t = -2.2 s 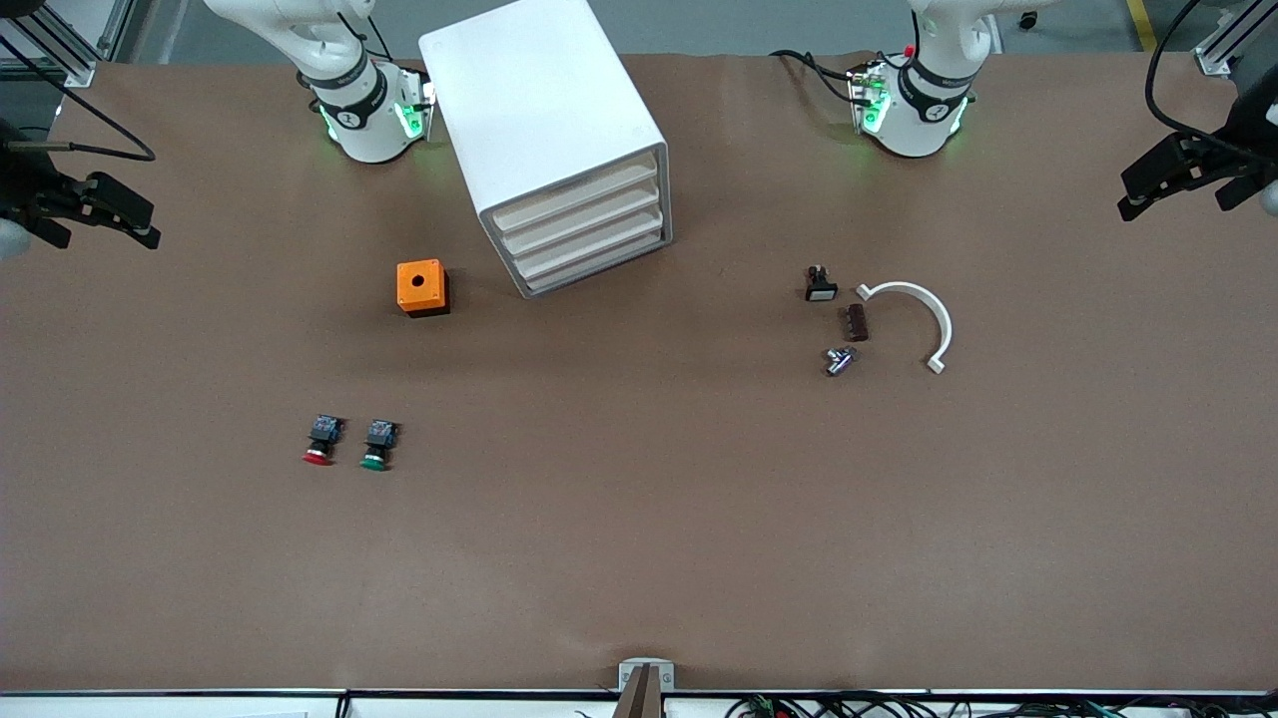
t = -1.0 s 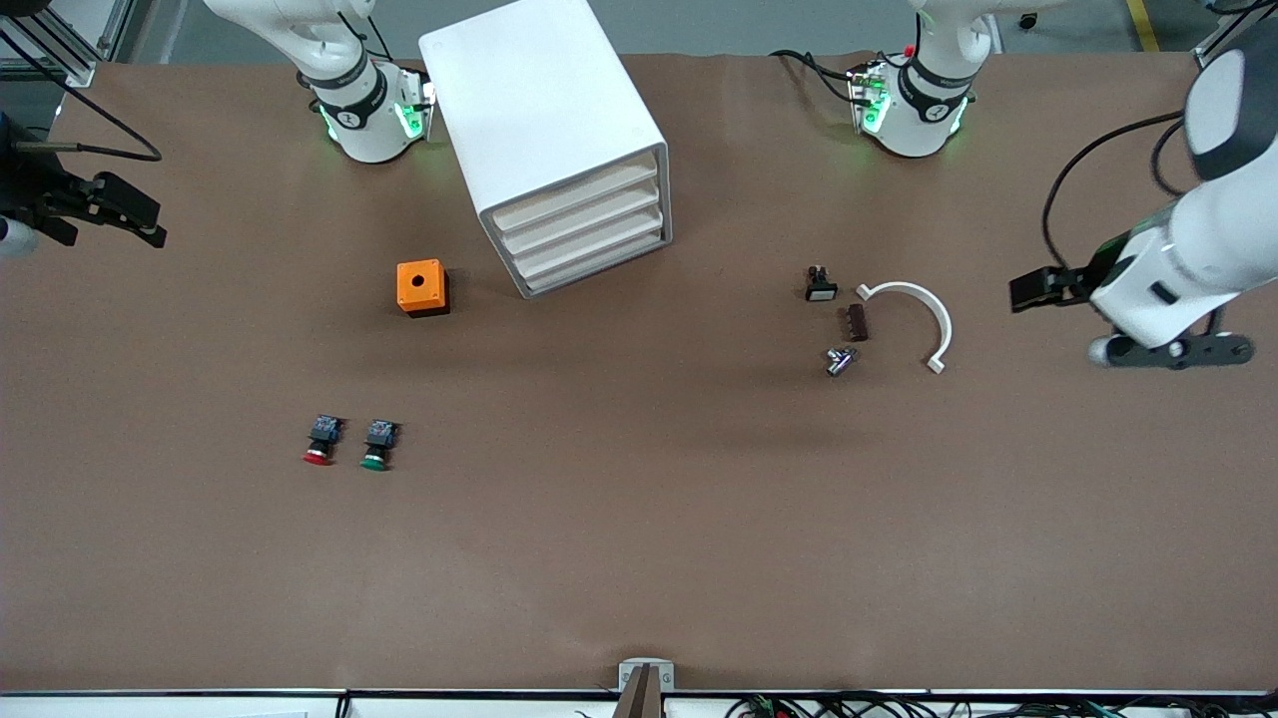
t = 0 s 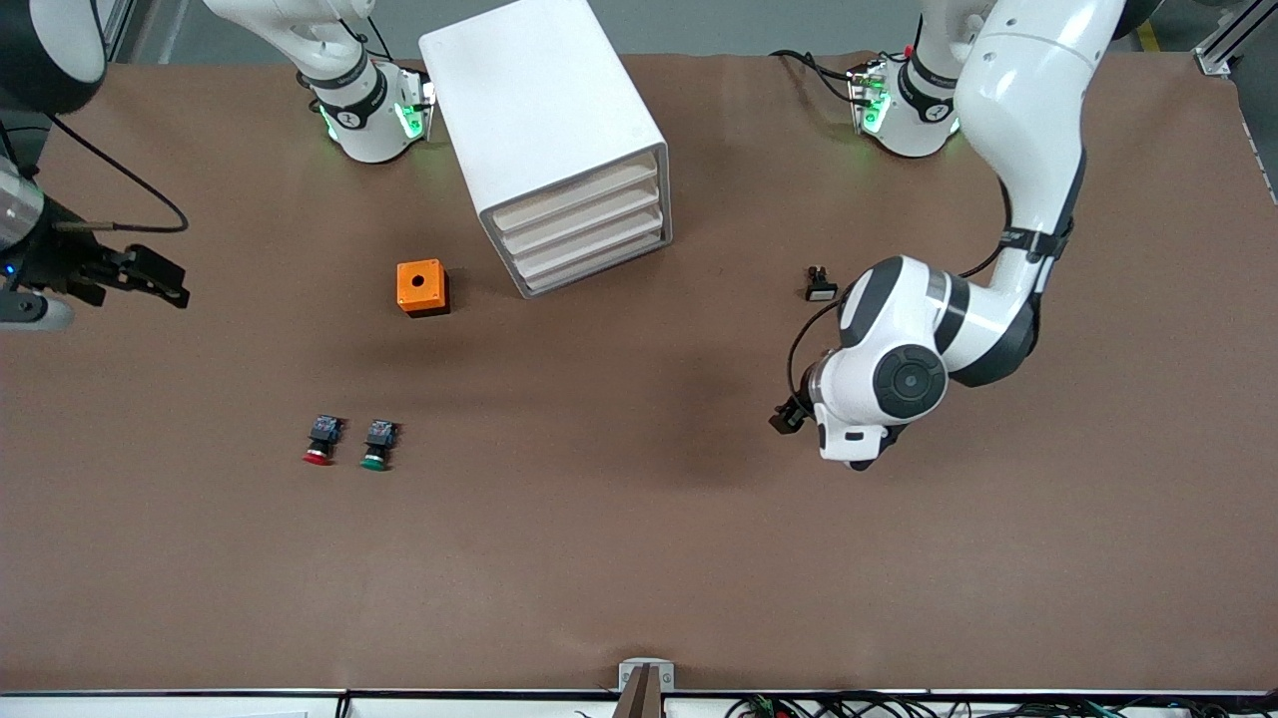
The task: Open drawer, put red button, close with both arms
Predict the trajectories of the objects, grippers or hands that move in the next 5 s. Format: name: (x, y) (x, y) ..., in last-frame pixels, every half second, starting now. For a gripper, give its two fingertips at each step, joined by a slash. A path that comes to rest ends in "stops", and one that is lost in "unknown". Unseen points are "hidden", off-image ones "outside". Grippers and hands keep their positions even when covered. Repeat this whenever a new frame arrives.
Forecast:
white cabinet drawer: (557, 164) (557, 164) (557, 164) (557, 164) (557, 164) (557, 164) (557, 164) (560, 171) (576, 202) (596, 242) (600, 253)
robot's left gripper: (781, 411)/(820, 370) (737, 425)/(756, 376) (695, 399)/(699, 349) (650, 358)/(645, 311) (635, 307)/(627, 263) (619, 274)/(609, 234) (605, 242)/(598, 211) (597, 219)/(596, 213) (622, 257)/(620, 252) (643, 292)/(643, 286) (669, 323)/(669, 298)
robot's right gripper: (107, 302)/(184, 304) (128, 346)/(200, 351) (160, 368)/(224, 374) (220, 400)/(281, 403) (260, 418)/(317, 422) (277, 421)/(330, 427) (287, 426)/(336, 438) (293, 426)/(342, 438) (298, 426)/(342, 436) (312, 431)/(334, 434) (311, 419)/(334, 421)

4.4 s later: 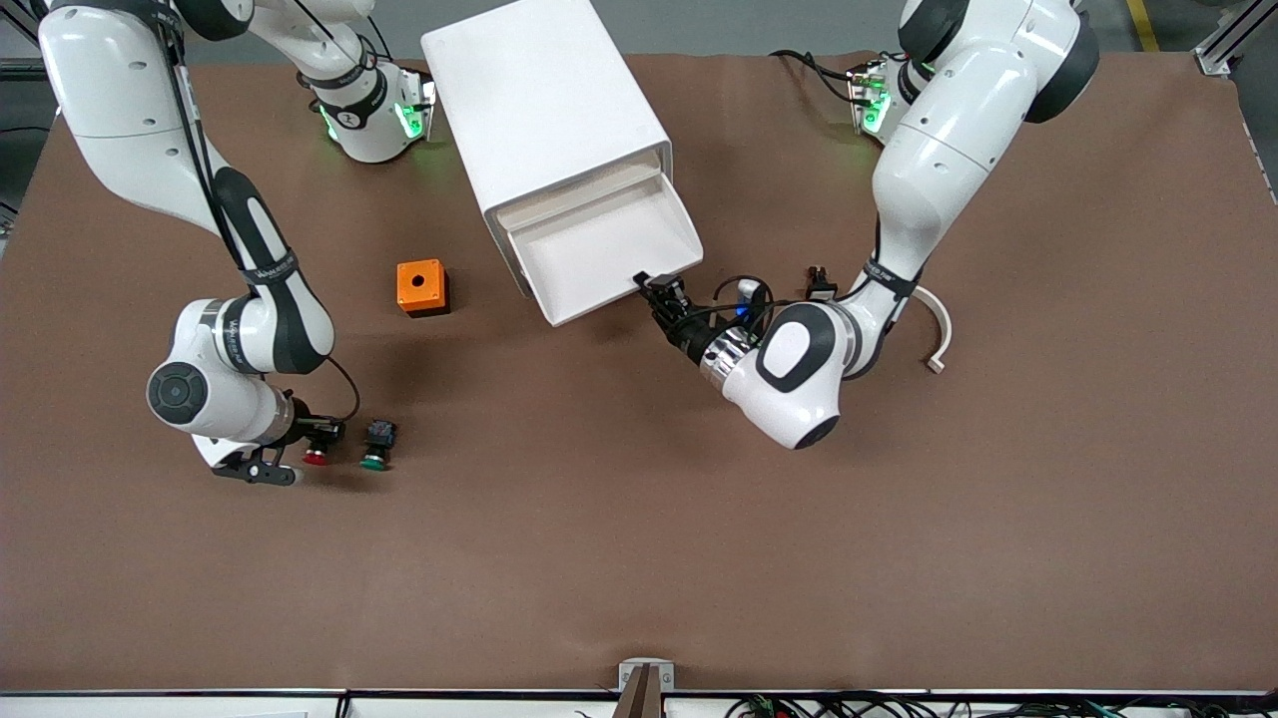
red push button: (322, 439) (317, 425) (316, 402) (336, 353) (442, 296) (522, 279) (579, 271) (590, 280) stops
robot's left gripper: (637, 281)/(636, 275) (660, 312)/(659, 296) (703, 366)/(704, 320) (836, 433)/(829, 380) (918, 451)/(910, 391) (946, 451)/(954, 385) (926, 441)/(957, 385) (877, 410)/(923, 366) (836, 398)/(882, 360) (787, 385)/(834, 352) (725, 366)/(774, 341)
robot's right gripper: (309, 430)/(335, 434) (312, 424)/(334, 427) (302, 392)/(327, 395) (328, 332)/(355, 339) (465, 246)/(488, 261) (550, 243)/(567, 263) (595, 252)/(608, 272) (598, 264)/(611, 284) (595, 261)/(615, 291) (572, 240)/(602, 288) (437, 217)/(478, 268)

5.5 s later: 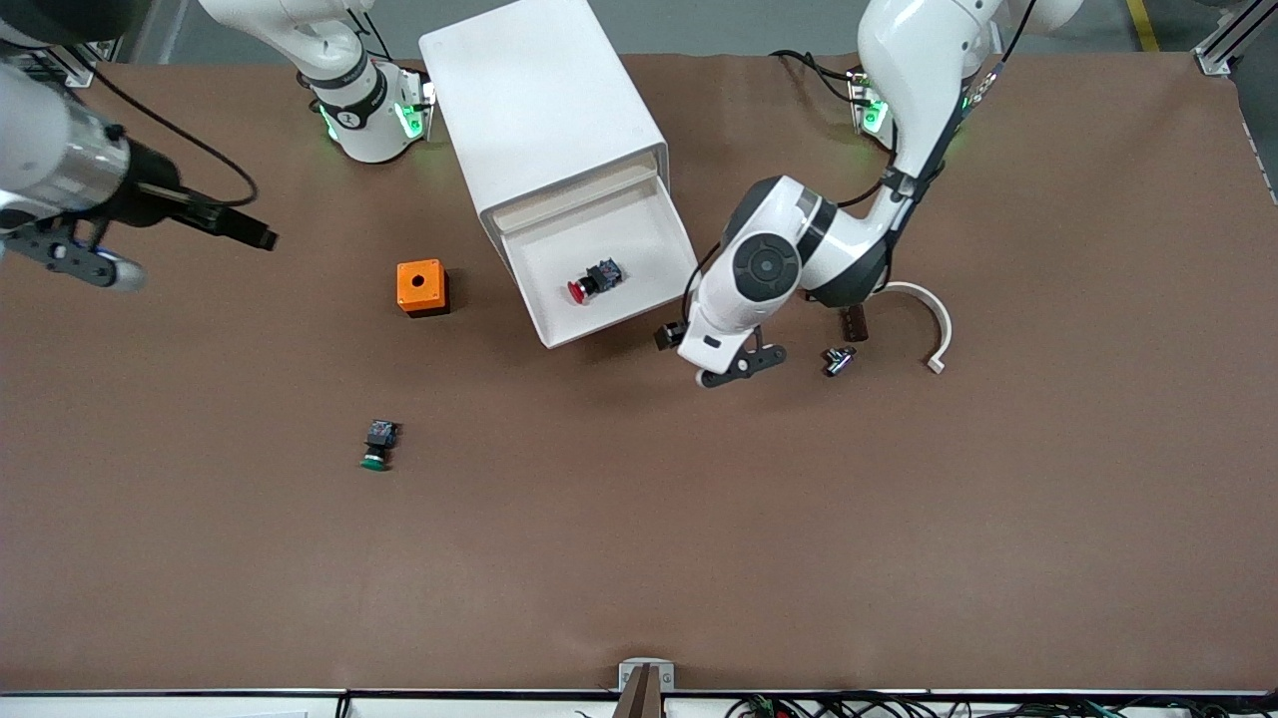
white cabinet drawer: (601, 257) (597, 251) (582, 218) (567, 185) (557, 164) stops
robot's left gripper: (670, 342)/(720, 324) (643, 317)/(695, 303) (622, 292)/(672, 279) (602, 263)/(651, 250) (594, 250)/(644, 237) (596, 250)/(646, 236) (592, 243)/(642, 230) (600, 261)/(650, 245) (731, 392)/(785, 366) (914, 409)/(975, 381) (1035, 356)/(1107, 335)
robot's right gripper: (207, 218)/(269, 241) (132, 233)/(202, 245) (107, 244)/(184, 247) (94, 240)/(173, 242) (70, 231)/(149, 234) stops

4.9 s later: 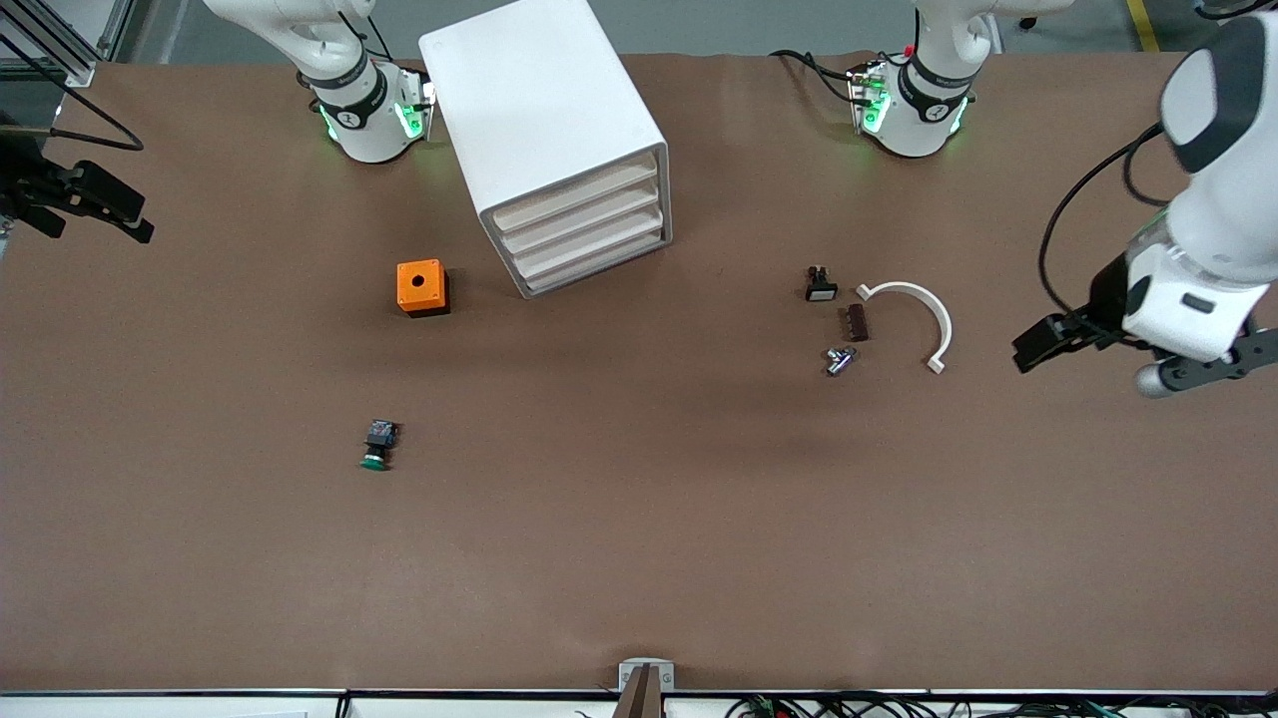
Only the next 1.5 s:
robot's left gripper: (1022, 365)/(1092, 344) (1113, 297)/(1195, 281) (1113, 254)/(1195, 239) (1087, 229)/(1171, 217)
robot's right gripper: (65, 232)/(148, 236) (56, 246)/(139, 251) stops

